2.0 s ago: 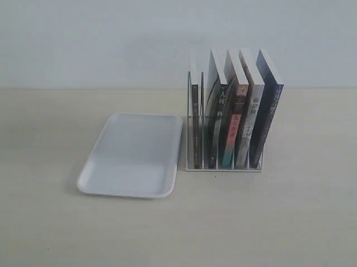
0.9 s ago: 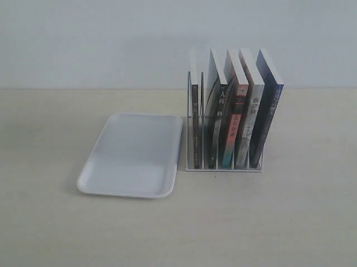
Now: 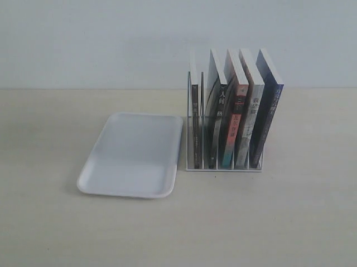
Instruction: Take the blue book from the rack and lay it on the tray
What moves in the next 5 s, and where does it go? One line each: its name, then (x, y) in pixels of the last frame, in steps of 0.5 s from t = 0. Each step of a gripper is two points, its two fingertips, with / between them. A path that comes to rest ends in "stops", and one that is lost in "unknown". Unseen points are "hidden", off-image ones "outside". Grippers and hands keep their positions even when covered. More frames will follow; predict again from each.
robot's right gripper: outside outside outside outside outside (306, 46)/(307, 46) (250, 57)/(269, 57) (240, 51)/(258, 52) (243, 63)/(261, 63) (245, 63)/(263, 63) (242, 75)/(259, 74)

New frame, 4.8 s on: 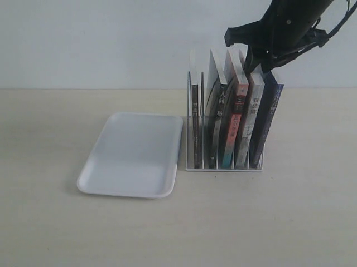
grey-white book: (248, 108) (249, 108) (252, 94) (255, 79) (257, 72) (256, 80) (253, 94) (250, 107) stops
black book with white title: (215, 107) (215, 107) (215, 107) (215, 107) (215, 107) (216, 107) (216, 107) (216, 107) (216, 107) (217, 107) (218, 98)
robot's right gripper: (243, 69)/(261, 69) (242, 76)/(259, 76) (245, 76)/(255, 76) (253, 35)/(264, 35) (254, 36)/(265, 36) (251, 48)/(262, 47) (247, 60)/(258, 60) (244, 47)/(262, 47) (210, 55)/(227, 55) (213, 75)/(230, 75) (216, 82)/(223, 82)

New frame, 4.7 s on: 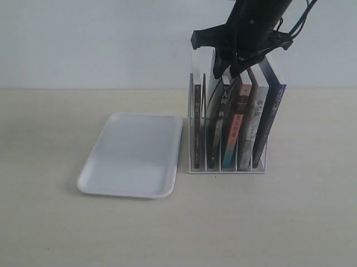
black book with white title: (217, 107) (219, 92) (221, 77) (222, 71) (221, 84) (219, 104) (218, 107) stops
robot's right gripper: (213, 76)/(230, 75) (217, 82)/(223, 82) (224, 42)/(230, 42) (225, 39)/(231, 40) (224, 50)/(230, 50) (218, 79)/(224, 78) (235, 33)/(259, 31) (285, 55)/(309, 50) (269, 73)/(291, 72) (259, 83)/(278, 83) (266, 82)/(272, 82)

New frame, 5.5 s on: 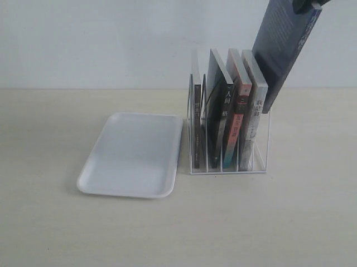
blue book with orange crescent: (282, 43) (276, 1) (112, 36) (128, 135) (130, 140) (131, 144) (132, 148) stops
robot's right gripper: (291, 7)/(299, 7) outside (140, 9)/outside (126, 139)/(126, 131) (126, 131)/(125, 124) (132, 138)/(132, 131) (136, 153)/(140, 127) (131, 125)/(146, 99) (162, 19)/(162, 18) outside outside

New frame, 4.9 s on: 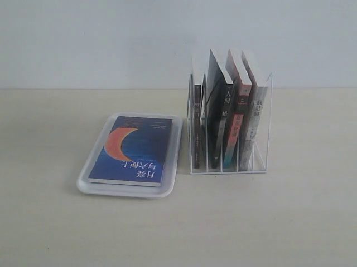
robot's right gripper: outside outside outside (356, 51)/outside (356, 43)/(356, 43) outside outside outside outside stops

